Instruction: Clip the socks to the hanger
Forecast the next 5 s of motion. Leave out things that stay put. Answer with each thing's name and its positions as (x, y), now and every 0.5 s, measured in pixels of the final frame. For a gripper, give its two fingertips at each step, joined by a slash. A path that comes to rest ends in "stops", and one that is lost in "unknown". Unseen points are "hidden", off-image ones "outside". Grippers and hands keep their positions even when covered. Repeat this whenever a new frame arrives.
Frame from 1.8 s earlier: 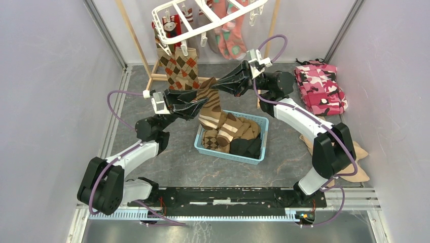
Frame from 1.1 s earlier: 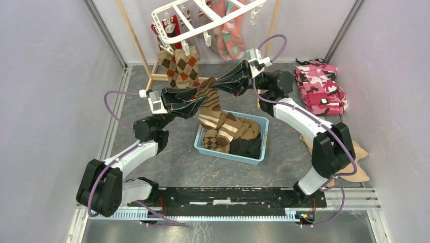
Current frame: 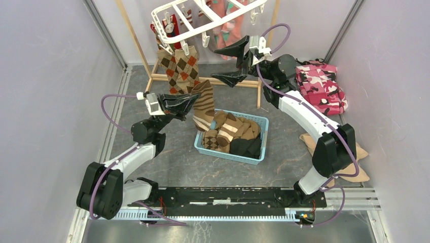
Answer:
robot's right gripper: (212, 73)/(215, 51) (210, 52)/(216, 36) (206, 43)/(211, 29) (200, 43)/(204, 30) (198, 40)/(202, 27) (196, 40)/(199, 28) (197, 39)/(199, 29) (197, 38)/(199, 29) stops

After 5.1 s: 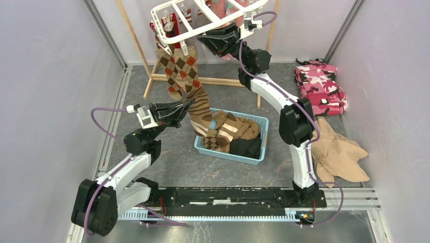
brown striped sock: (200, 111) (199, 106) (201, 84) (201, 82) (201, 79) (201, 79) (202, 77) (202, 77) (202, 78) (205, 76) (206, 76)
robot's left gripper: (193, 98)/(193, 98) (193, 91)/(193, 91) (200, 70)/(200, 70) (201, 64)/(201, 64) (202, 62)/(202, 62) (202, 59)/(202, 59) (202, 55)/(202, 55) (202, 55)/(202, 55) (202, 55)/(202, 55) (198, 54)/(202, 57) (183, 68)/(197, 78)
robot's right gripper: (198, 36)/(198, 33) (198, 37)/(198, 33) (197, 37)/(198, 33) (197, 37)/(198, 33) (197, 37)/(198, 33) (197, 37)/(198, 33) (197, 37)/(198, 33) (197, 40)/(198, 34) (200, 48)/(203, 35) (210, 56)/(214, 41) (221, 79)/(228, 63)

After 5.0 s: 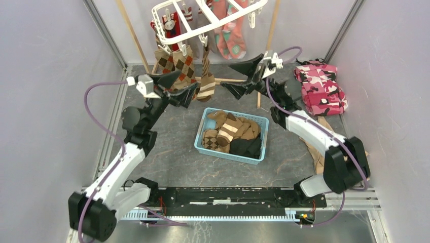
brown striped sock: (228, 130) (228, 130) (228, 130) (228, 130) (227, 130) (226, 130) (225, 129) (226, 128) (225, 126) (224, 124) (224, 122)
robot's left gripper: (182, 71)/(197, 81) (192, 110)/(200, 118) (211, 135)/(219, 137) (213, 135)/(224, 138) (222, 136)/(223, 136) (223, 125)/(223, 125) (221, 118)/(221, 118) (225, 119)/(225, 119) (226, 114)/(226, 114) (223, 106)/(223, 106) (223, 105)/(223, 105)
robot's right gripper: (222, 81)/(230, 64) (232, 104)/(244, 90) (242, 123)/(255, 113) (245, 125)/(260, 119) (245, 125)/(260, 119) (244, 127)/(258, 119) (238, 131)/(249, 120) (234, 134)/(244, 122) (224, 131)/(231, 123) (231, 126)/(242, 115) (222, 137)/(230, 126)

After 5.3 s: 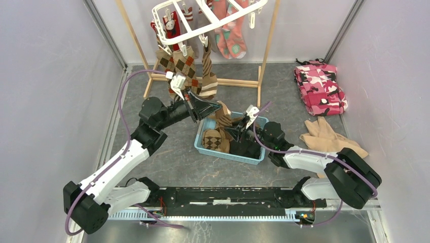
brown striped sock: (224, 120) (221, 116) (220, 117) (220, 123) (220, 129) (219, 128) (216, 128) (210, 133) (207, 135) stops
robot's left gripper: (222, 105)/(222, 105) (207, 122)/(211, 130) (195, 120)/(202, 130) (203, 111)/(206, 113) (209, 112)/(209, 111) (211, 114)/(211, 113) (210, 114)/(210, 114) (200, 122)/(200, 122) (202, 128)/(202, 128) stops
robot's right gripper: (224, 127)/(227, 124) (223, 91)/(224, 91) (219, 100)/(219, 100) (219, 108)/(219, 108) (218, 111)/(218, 111) (217, 112)/(217, 112) (218, 116)/(218, 109) (226, 114)/(233, 98) (216, 122)/(218, 112) (206, 128)/(203, 124) (205, 124)/(202, 122)

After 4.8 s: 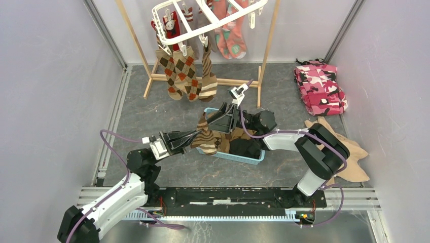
brown striped sock: (205, 136) (204, 135) (212, 134) (222, 133) (223, 133) (223, 133) (222, 133) (219, 134) (215, 134) (214, 132) (215, 130)
robot's left gripper: (203, 128)/(203, 128) (201, 125)/(201, 125) (193, 118)/(202, 132) (201, 115)/(208, 134) (209, 118)/(213, 131) (207, 117)/(212, 131) (208, 117)/(211, 128) (210, 123)/(210, 123) (209, 120)/(209, 120) (212, 117)/(212, 117) (210, 113)/(210, 113)
robot's right gripper: (205, 126)/(202, 124) (205, 124)/(203, 123) (212, 122)/(212, 122) (217, 125)/(217, 125) (219, 127)/(219, 127) (220, 124)/(220, 124) (220, 125)/(220, 125) (220, 125)/(220, 125) (222, 124)/(222, 110) (217, 124)/(217, 110) (238, 94)/(249, 75)

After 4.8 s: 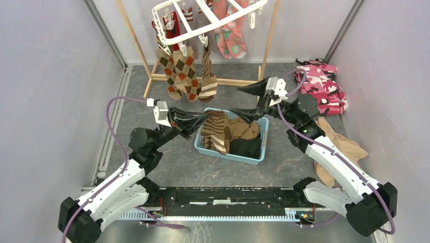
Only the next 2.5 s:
robot's right gripper: (230, 107)/(238, 88) (252, 53)/(265, 36) (259, 26)/(273, 16) (263, 29)/(276, 24) (263, 27)/(277, 22) (271, 32)/(276, 30)

